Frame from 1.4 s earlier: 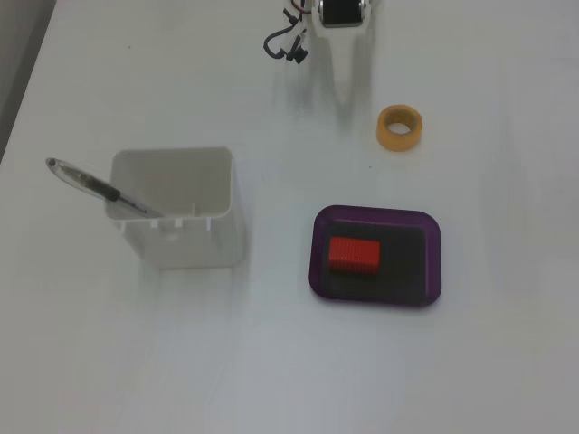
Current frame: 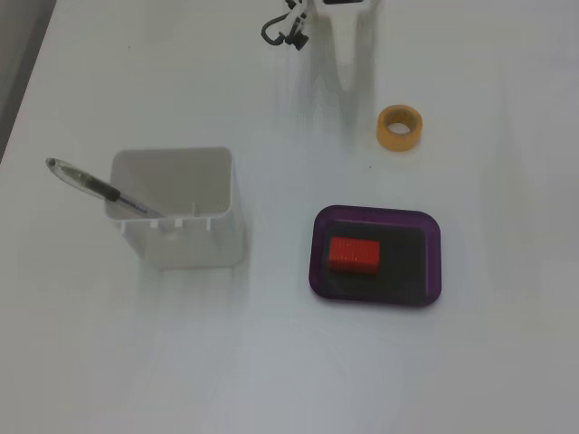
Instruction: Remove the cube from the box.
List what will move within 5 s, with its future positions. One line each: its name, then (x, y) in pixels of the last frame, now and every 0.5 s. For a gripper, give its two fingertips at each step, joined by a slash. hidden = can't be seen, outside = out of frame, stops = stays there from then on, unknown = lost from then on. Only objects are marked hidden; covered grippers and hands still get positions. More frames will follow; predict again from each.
red block: (354, 255) (354, 255) (354, 255) (353, 256) (349, 259) (354, 201) (359, 142) (364, 83) (348, 100) (331, 116) (318, 131)
white robot gripper: (346, 90)/(346, 86) (357, 95)/(356, 91) (389, 214)/(387, 199) (380, 290)/(377, 256) (351, 291)/(351, 262) (356, 230)/(356, 206) (361, 169)/(360, 149) (366, 108)/(365, 92) (351, 121)/(350, 105) (336, 134)/(336, 119) (326, 141)/(326, 127)

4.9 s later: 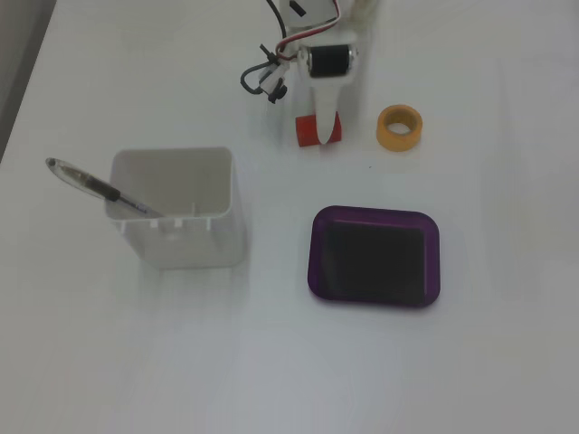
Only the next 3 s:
red block: (318, 129) (318, 136) (318, 142) (318, 147) stops
white robot gripper: (324, 144)/(324, 129) (336, 130)/(335, 119) (347, 116)/(347, 108) (356, 105)/(356, 99) stops

